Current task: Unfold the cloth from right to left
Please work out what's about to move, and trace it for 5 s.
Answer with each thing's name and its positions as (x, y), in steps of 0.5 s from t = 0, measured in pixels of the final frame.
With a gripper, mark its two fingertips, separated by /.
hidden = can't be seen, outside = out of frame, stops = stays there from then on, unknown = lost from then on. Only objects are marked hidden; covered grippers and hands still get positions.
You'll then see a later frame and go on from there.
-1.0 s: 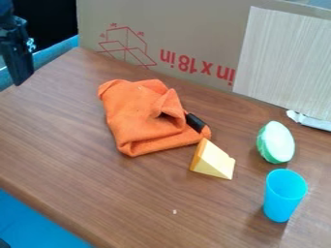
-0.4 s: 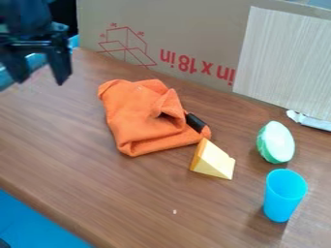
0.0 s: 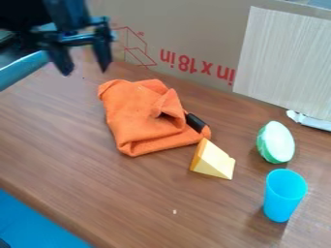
orange cloth: (149, 116) (149, 116) (149, 116) (149, 117) (149, 117) (142, 109) (131, 104) (110, 107) (84, 122) (84, 123) (80, 123)
black robot gripper: (67, 75)/(103, 72) (107, 91)/(144, 90) (146, 107)/(184, 109) (146, 113)/(173, 115) (151, 115)/(162, 116) (117, 67)/(127, 66) (56, 56)/(67, 55) (9, 84)/(13, 84) (0, 118)/(0, 117) (0, 125)/(1, 123) (0, 93)/(12, 92)

